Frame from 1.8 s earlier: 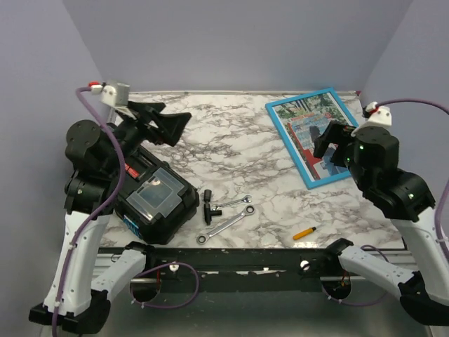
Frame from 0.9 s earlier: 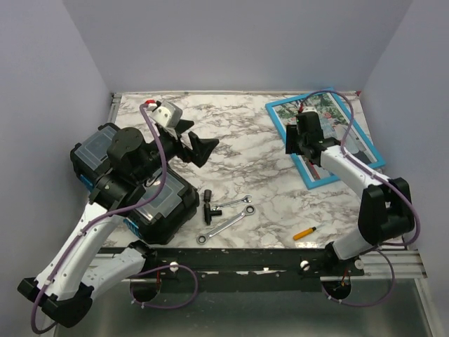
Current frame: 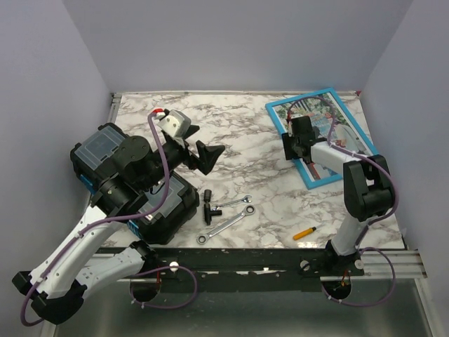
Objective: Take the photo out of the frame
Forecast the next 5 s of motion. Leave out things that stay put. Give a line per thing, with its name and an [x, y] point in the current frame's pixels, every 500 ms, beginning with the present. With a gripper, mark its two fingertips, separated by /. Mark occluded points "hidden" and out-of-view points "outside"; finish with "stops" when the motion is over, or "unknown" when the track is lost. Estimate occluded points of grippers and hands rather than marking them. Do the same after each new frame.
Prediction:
blue picture frame: [323, 136] [318, 139] [314, 142] [309, 145] [306, 148] [303, 152] [295, 153] [284, 154] [282, 148] [293, 132] [307, 120]
robot's left gripper: [200, 127]/[225, 146] [203, 129]/[227, 147] [223, 139]/[246, 148] [245, 152]/[265, 142] [261, 149]/[273, 136] [270, 146]/[272, 144] [260, 146]/[262, 144] [253, 148]/[255, 146] [232, 146]/[249, 128] [183, 123]/[203, 110] [172, 122]/[197, 117]
robot's right gripper: [290, 154]/[300, 152] [292, 156]/[296, 155] [286, 156]/[290, 155] [280, 158]/[285, 157] [278, 162]/[283, 162] [278, 164]/[282, 163] [255, 173]/[281, 163] [269, 172]/[278, 167] [271, 166]/[277, 162] [284, 126]/[291, 124] [325, 112]/[331, 113]

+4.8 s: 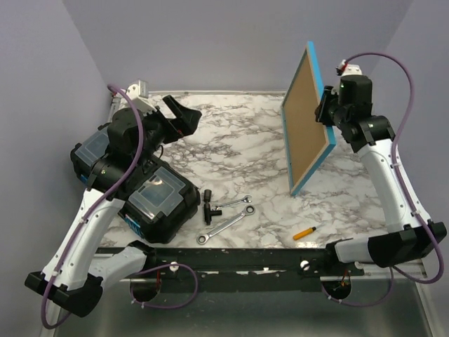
blue picture frame: [307, 118] [306, 122] [304, 127] [304, 131] [305, 134] [306, 138] [313, 142] [322, 147] [331, 151] stops
robot's left gripper: [176, 120]/[199, 112] [174, 129]/[201, 130] [185, 135]/[212, 140] [188, 136]/[216, 143] [192, 138]/[219, 144] [191, 137]/[218, 144] [191, 137]/[218, 144] [192, 137]/[219, 144] [194, 137]/[220, 145] [196, 138]/[222, 146] [198, 139]/[224, 147]
robot's right gripper: [316, 111]/[322, 112] [341, 122]/[346, 124] [339, 139]/[344, 142] [345, 150]/[363, 158] [278, 138]/[298, 143] [252, 152]/[264, 154] [260, 157]/[265, 157] [280, 169]/[283, 170] [284, 172]/[301, 172] [289, 192]/[308, 202] [302, 217]/[318, 232]

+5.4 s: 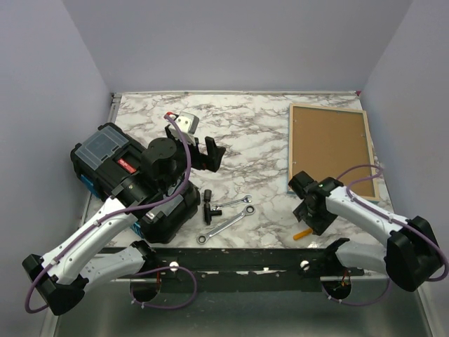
orange screwdriver: [306, 232] [300, 227] [281, 206] [275, 207] [269, 207] [266, 204] [263, 187] [251, 176] [248, 173] [245, 165] [242, 162]
robot's left gripper: [199, 139]/[224, 148] [199, 139]/[224, 148] [216, 149]/[239, 159] [253, 172]/[267, 173] [262, 177]/[273, 174] [273, 180]/[276, 180] [269, 169]/[269, 169] [245, 150]/[245, 150] [239, 152]/[239, 152] [236, 146]/[236, 146] [232, 145]/[232, 145]
robot's right gripper: [301, 220]/[315, 232] [303, 223]/[305, 225] [282, 200]/[283, 201] [269, 197]/[270, 197] [267, 203]/[268, 202] [264, 199]/[265, 199] [260, 194]/[272, 190] [254, 189]/[258, 191] [253, 175]/[254, 177] [241, 169]/[242, 169] [242, 161]/[244, 162]

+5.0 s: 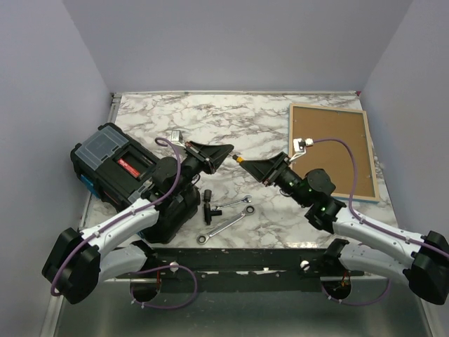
orange screwdriver: [241, 161] [241, 159] hidden hidden hidden [298, 150] [298, 152] [297, 156] [297, 166] hidden hidden
robot's left gripper: [232, 145]/[232, 145] [232, 152]/[233, 144] [225, 159]/[241, 156] [279, 183]/[292, 185] [287, 195]/[295, 194] [287, 190]/[293, 190] [277, 191]/[285, 191] [279, 185]/[287, 186] [271, 187]/[282, 189] [263, 181]/[276, 188] [254, 184]/[267, 192]
robot's right gripper: [242, 161]/[244, 161] [245, 160]/[246, 160] [292, 158]/[296, 159] [301, 159]/[305, 160] [299, 152]/[303, 152] [297, 153]/[301, 153] [299, 154]/[303, 154] [297, 158]/[301, 158] [301, 169]/[305, 170] [300, 137]/[304, 138] [305, 116]/[309, 117]

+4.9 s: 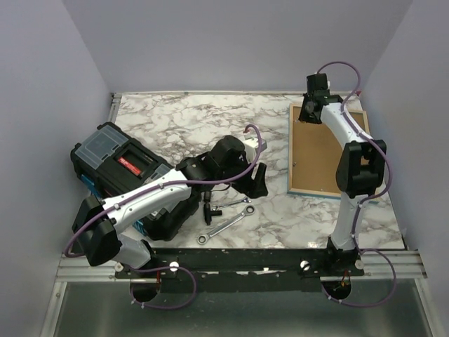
orange screwdriver: hidden hidden hidden hidden [295, 136] [298, 141] [272, 148] [243, 158] [240, 157] [238, 155] [235, 154]
robot's left gripper: [255, 185]/[268, 193] [251, 178]/[268, 189] [248, 174]/[268, 188] [248, 172]/[267, 187] [241, 168]/[264, 179] [235, 151]/[260, 159] [235, 154]/[253, 155] [223, 157]/[235, 146] [228, 155]/[233, 145] [231, 147]/[231, 146] [228, 142]/[228, 142]
robot's right gripper: [303, 120]/[307, 121] [302, 112]/[305, 113] [297, 111]/[301, 112] [295, 115]/[299, 116] [292, 131]/[296, 131] [294, 140]/[298, 141] [265, 151]/[268, 152] [237, 161]/[240, 160] [232, 164]/[234, 163] [227, 165]/[236, 160] [230, 156]/[239, 153]

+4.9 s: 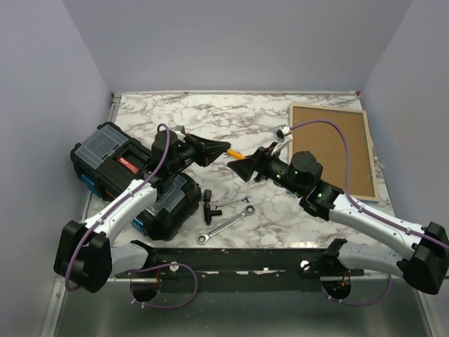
blue picture frame: [331, 151] [331, 151] [331, 151] [331, 151] [331, 151] [331, 151] [331, 151] [331, 151] [331, 151] [331, 151] [314, 147]
orange screwdriver: [236, 154] [233, 151] [231, 148] hidden hidden hidden hidden hidden [300, 130] [304, 176] [274, 160]
robot's left gripper: [229, 144]/[229, 143] [227, 140]/[227, 139] [226, 139]/[226, 138] [217, 160]/[221, 138] [214, 160]/[229, 152] [216, 166]/[231, 161] [217, 166]/[232, 162] [217, 166]/[232, 162] [218, 166]/[233, 163] [227, 173]/[241, 175] [227, 173]/[242, 175]
robot's right gripper: [230, 161]/[240, 157] [225, 149]/[231, 147] [226, 144]/[229, 144] [252, 138]/[255, 138] [308, 120]/[311, 121] [300, 112]/[303, 113] [299, 117]/[302, 117] [298, 118]/[301, 119] [299, 129]/[302, 129] [303, 175]/[307, 176] [281, 174]/[284, 175]

